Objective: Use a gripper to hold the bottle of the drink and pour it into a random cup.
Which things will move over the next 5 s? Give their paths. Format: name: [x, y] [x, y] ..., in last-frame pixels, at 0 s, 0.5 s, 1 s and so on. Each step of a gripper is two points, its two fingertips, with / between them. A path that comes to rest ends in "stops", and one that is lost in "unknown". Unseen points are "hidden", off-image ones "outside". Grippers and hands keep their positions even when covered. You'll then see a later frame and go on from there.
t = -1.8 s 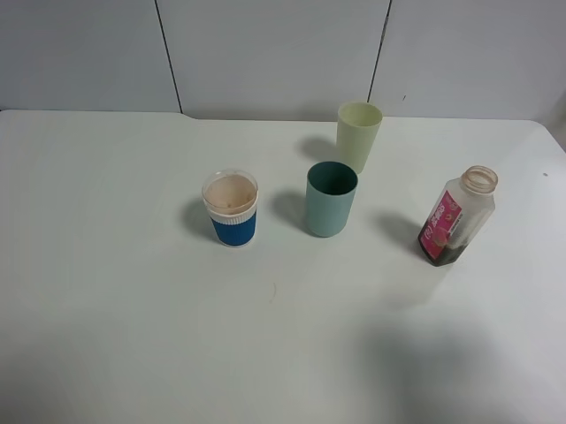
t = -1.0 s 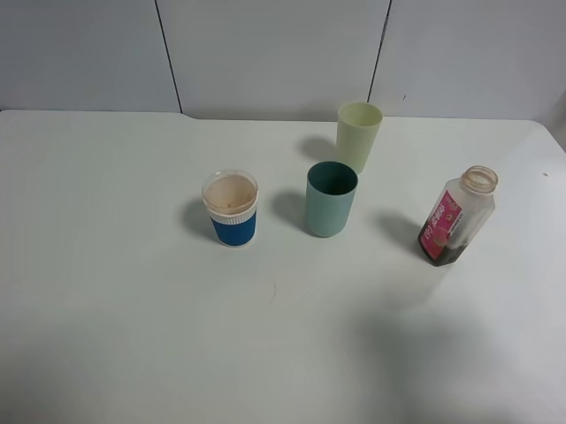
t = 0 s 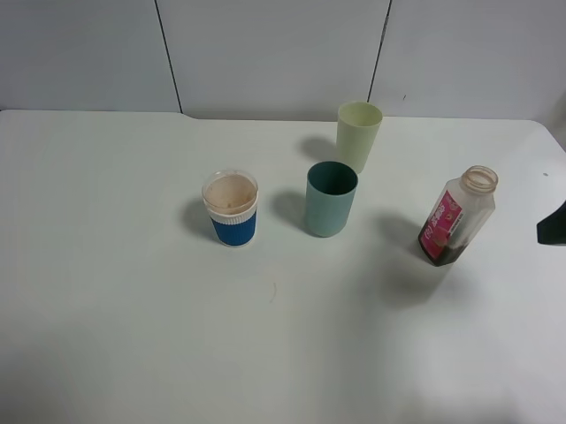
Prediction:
clear bottle with pink label: [457, 218] [457, 218] [457, 218] [457, 218] [457, 218] [457, 218] [457, 218] [457, 217] [460, 201] [464, 185] [474, 158]
black robot gripper: [539, 241]/[539, 224] [495, 256]/[497, 231] [451, 270]/[455, 237] [430, 253]/[454, 218] [431, 235]/[466, 207] [435, 227]/[474, 203] [426, 237]/[464, 210] [431, 245]/[452, 217] [433, 223]/[455, 199] [435, 202]/[459, 181] [441, 170]/[469, 152]

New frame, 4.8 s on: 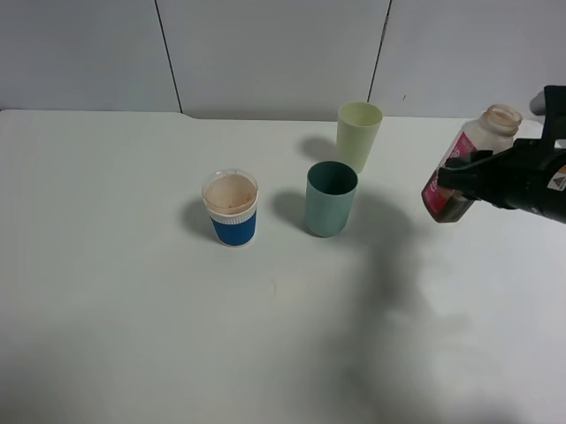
clear bottle with pink label: [471, 165] [478, 150] [486, 135] [465, 134] [433, 137] [409, 139] [409, 135] stops
black robot gripper: [440, 178]/[465, 160] [442, 162]/[473, 144] [443, 146]/[480, 128] [417, 153]/[458, 130] [381, 168]/[427, 138] [354, 181]/[403, 142] [358, 183]/[405, 134] [362, 186]/[407, 127] [367, 193]/[413, 114] [372, 203]/[420, 99] [379, 192]/[413, 84]

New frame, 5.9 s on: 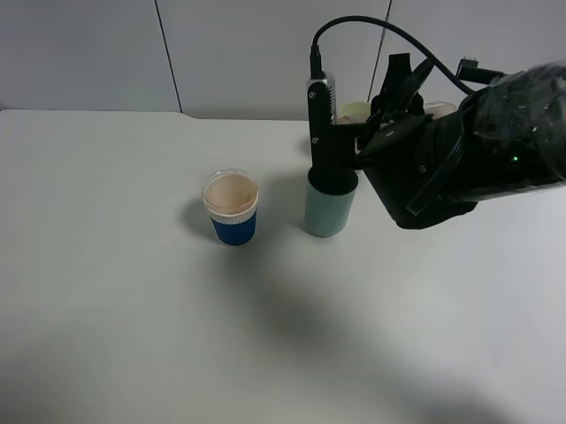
clear bottle with pink label: [409, 129] [408, 124] [408, 121] [408, 117] [408, 114] [408, 112] [408, 109] [409, 100] [408, 95] [403, 93] [398, 94]
black robot gripper: [392, 172]/[400, 58] [392, 169]/[398, 55] [394, 165]/[405, 52] [396, 161]/[411, 48] [397, 159]/[411, 46] [397, 157]/[409, 44] [398, 155]/[405, 43] [402, 147]/[399, 37] [404, 142]/[392, 35] [405, 140]/[385, 36] [404, 140]/[377, 38]

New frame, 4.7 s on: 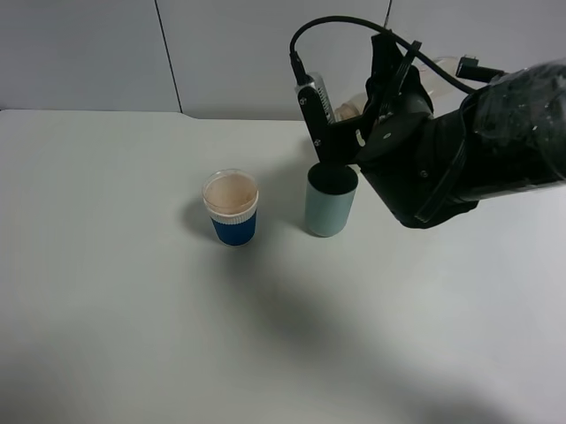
clear bottle with pink label: [402, 93] [396, 95] [396, 95] [395, 95] [394, 95] hidden hidden [460, 78] [455, 94] [456, 105] [447, 127]
black robot gripper: [405, 140]/[382, 36] [404, 140]/[374, 39] [405, 138]/[370, 40] [407, 137]/[366, 42] [408, 135]/[362, 43] [400, 166]/[414, 73] [398, 163]/[446, 82] [406, 109]/[449, 61] [415, 118]/[448, 78] [425, 132]/[447, 98] [420, 153]/[438, 126]

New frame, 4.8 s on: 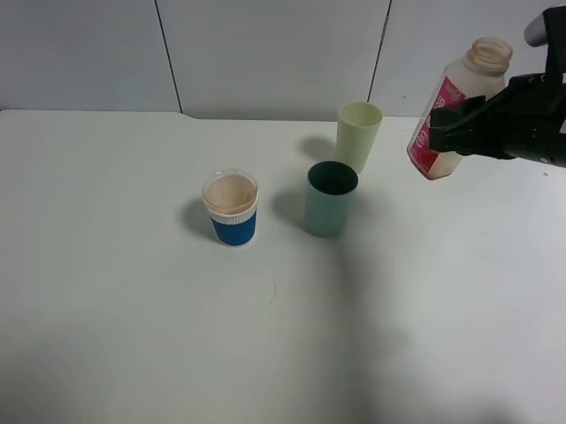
clear bottle with pink label: [457, 111] [431, 152] [419, 169] [415, 174] [414, 175] [414, 179] [414, 181] [416, 184] stops
black robot gripper: [432, 140]/[447, 110] [404, 173]/[425, 149] [390, 190]/[413, 166] [386, 195]/[409, 171] [386, 192]/[409, 170] [386, 195]/[409, 173] [385, 197]/[409, 174] [384, 201]/[408, 175] [392, 196]/[412, 166] [440, 143]/[436, 108] [473, 108]/[452, 68]

